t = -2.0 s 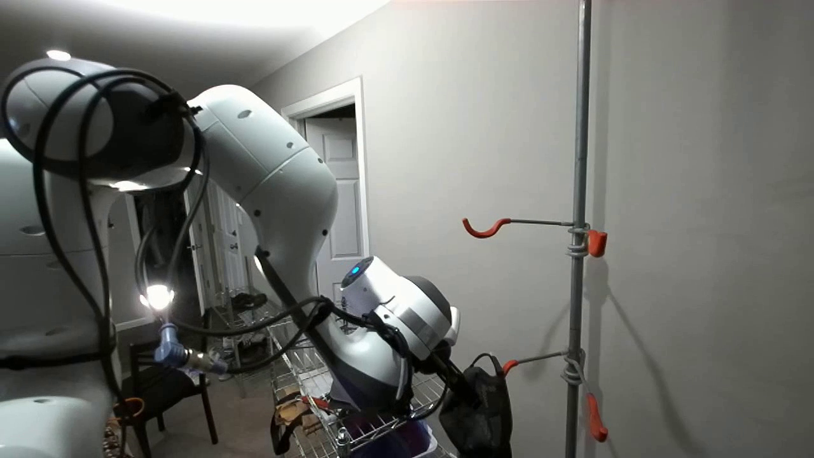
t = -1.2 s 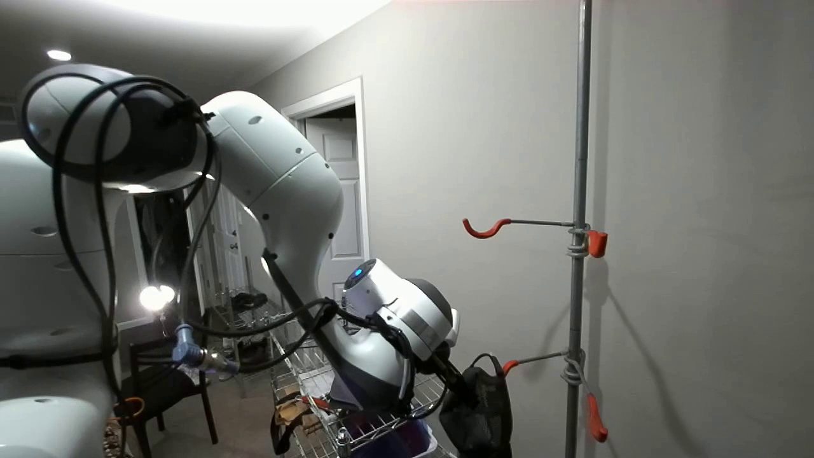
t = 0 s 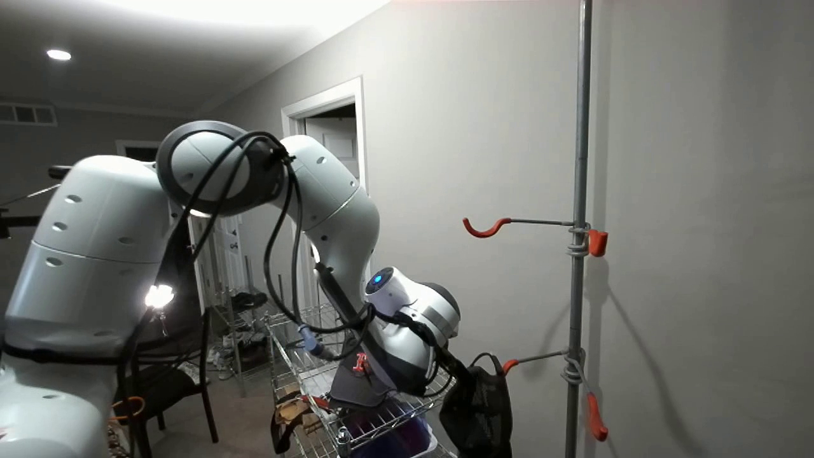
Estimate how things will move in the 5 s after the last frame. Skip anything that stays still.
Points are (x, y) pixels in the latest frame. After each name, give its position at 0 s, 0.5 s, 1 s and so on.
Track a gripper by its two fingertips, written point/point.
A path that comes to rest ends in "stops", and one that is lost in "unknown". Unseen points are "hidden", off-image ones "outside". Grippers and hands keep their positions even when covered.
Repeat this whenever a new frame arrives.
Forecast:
gripper: (468, 386)/(444, 366) (470, 391)/(446, 372) (470, 395)/(447, 376) (472, 392)/(459, 381) (469, 387)/(468, 386) (466, 357)/(465, 357) (451, 348)/(450, 347) (439, 351)/(437, 350) (452, 367)/(439, 359) (471, 388)/(447, 372) (472, 396)/(449, 379)

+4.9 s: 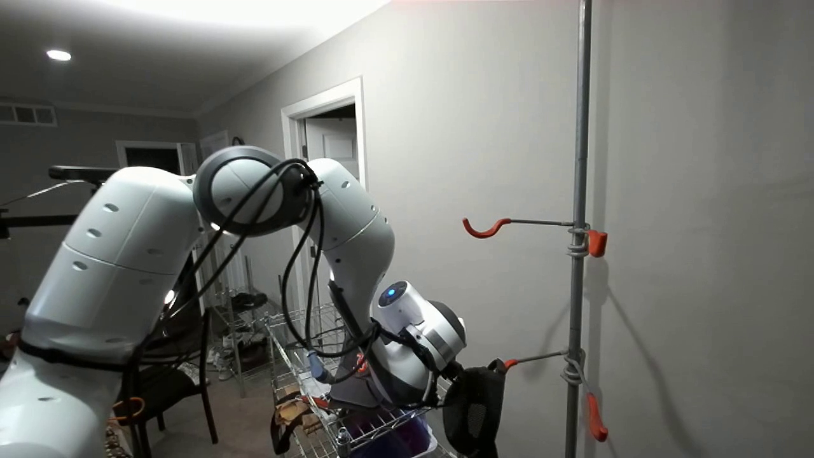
gripper: (473, 396)/(449, 378) (468, 393)/(453, 382) (470, 387)/(468, 385) (472, 378)/(470, 377) (443, 367)/(442, 366) (461, 371)/(448, 364) (482, 385)/(456, 371) (481, 405)/(452, 388) (487, 399)/(459, 385) (482, 408)/(467, 400) (478, 402)/(478, 402)

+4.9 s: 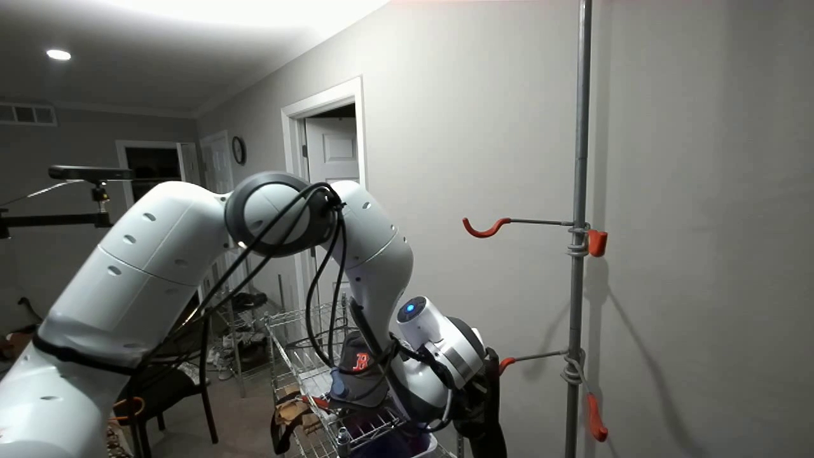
black baseball cap: (476, 406) (465, 396) (459, 385) (440, 390) (418, 366) (395, 359) (377, 349) (365, 323) (352, 298) (336, 286) (318, 284)
gripper: (480, 404)/(477, 402) (468, 387)/(467, 387) (451, 366)/(449, 366) (433, 365)/(431, 365) (405, 342)/(404, 342) (395, 330)/(394, 330) (368, 338)/(367, 337) (364, 320)/(363, 320) (352, 275)/(351, 276) (339, 252)/(337, 252) (323, 253)/(321, 253)

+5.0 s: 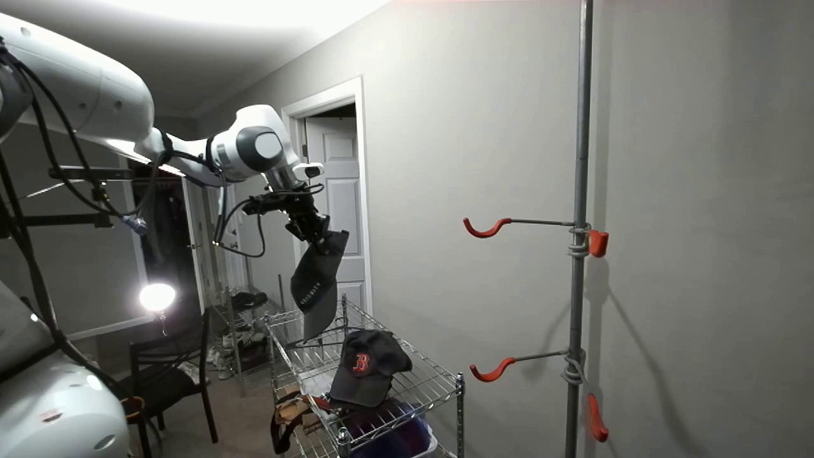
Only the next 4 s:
black baseball cap: (318, 284) (353, 324) (360, 334) (348, 324) (348, 319) (350, 335) (356, 356) stops
gripper: (323, 253)/(321, 253) (358, 291)/(356, 291) (365, 311)/(364, 311) (350, 296)/(349, 296) (352, 290)/(350, 290) (358, 309)/(357, 309) (367, 319)/(363, 318) (376, 318)/(359, 316) (375, 304)/(350, 302)

